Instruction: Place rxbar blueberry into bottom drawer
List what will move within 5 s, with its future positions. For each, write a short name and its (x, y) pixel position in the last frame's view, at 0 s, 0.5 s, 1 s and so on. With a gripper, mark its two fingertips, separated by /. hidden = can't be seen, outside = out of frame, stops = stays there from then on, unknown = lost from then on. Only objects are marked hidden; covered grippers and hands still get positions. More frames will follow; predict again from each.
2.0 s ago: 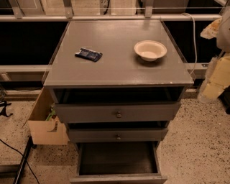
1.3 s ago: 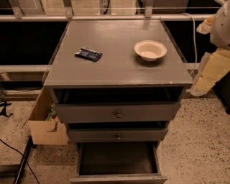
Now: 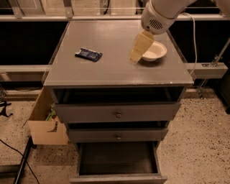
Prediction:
robot gripper with yellow fingers: (132, 63)/(144, 17) (131, 62)/(144, 18) (127, 60)/(140, 21) (120, 58)/(134, 24) (112, 58)/(126, 27) (103, 59)/(118, 30) (95, 61)/(110, 33) (95, 62)/(110, 34) (94, 62)/(109, 35) (92, 62)/(107, 36) (89, 61)/(104, 37)

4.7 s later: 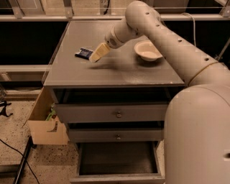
dark blue rxbar blueberry snack bar: (88, 55) (88, 55) (88, 55) (88, 55) (88, 55) (88, 55) (88, 55) (88, 55) (88, 55) (89, 52) (90, 47)
robot gripper with yellow fingers: (91, 61)/(106, 36) (88, 61)/(103, 37) (86, 62)/(101, 38) (83, 64)/(99, 40) (82, 65)/(98, 41) (82, 65)/(97, 42) (82, 65)/(97, 42) (82, 62)/(93, 45) (83, 60)/(89, 49) (85, 55)/(89, 48) (86, 50)/(90, 42)

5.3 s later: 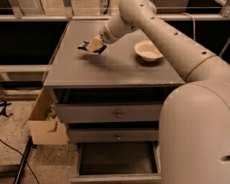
dark blue rxbar blueberry snack bar: (92, 47) (100, 51) (109, 57) (120, 66) (119, 66) (129, 78) (141, 91) (142, 110) (135, 124) (135, 128) (134, 133)
robot gripper with yellow fingers: (88, 50)/(92, 43) (97, 55)/(100, 46) (107, 62)/(110, 52) (118, 72)/(121, 59) (118, 72)/(121, 59) (127, 84)/(130, 69) (139, 98)/(142, 82) (140, 118)/(142, 102) (135, 132)/(136, 116) (134, 135)/(135, 120) (133, 140)/(135, 126)

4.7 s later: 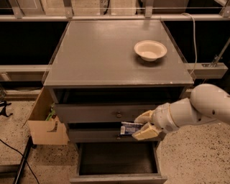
dark blue rxbar blueberry snack bar: (134, 129) (134, 135) (133, 141) (133, 147) (132, 148) (131, 153) (132, 158) (132, 162) stops
robot gripper with yellow fingers: (134, 137)/(135, 122) (133, 142)/(134, 128) (133, 147)/(133, 134) (132, 153)/(133, 140) (132, 155)/(132, 142) (132, 159)/(131, 146) (132, 163)/(132, 151) (133, 167)/(132, 155) stops

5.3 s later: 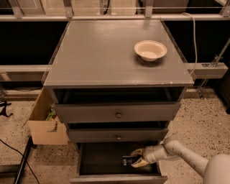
dark blue rxbar blueberry snack bar: (132, 161) (131, 159) (130, 159) (129, 159) (128, 158) (127, 158) stops
robot gripper with yellow fingers: (132, 166)/(132, 155) (132, 164)/(131, 153) (131, 164)/(130, 153) (130, 164)/(129, 153) (128, 164)/(128, 152) (127, 163)/(127, 152) (127, 162)/(127, 152) (127, 163)/(127, 152) (126, 163)/(127, 152) (127, 164)/(127, 150) (127, 165)/(127, 149)

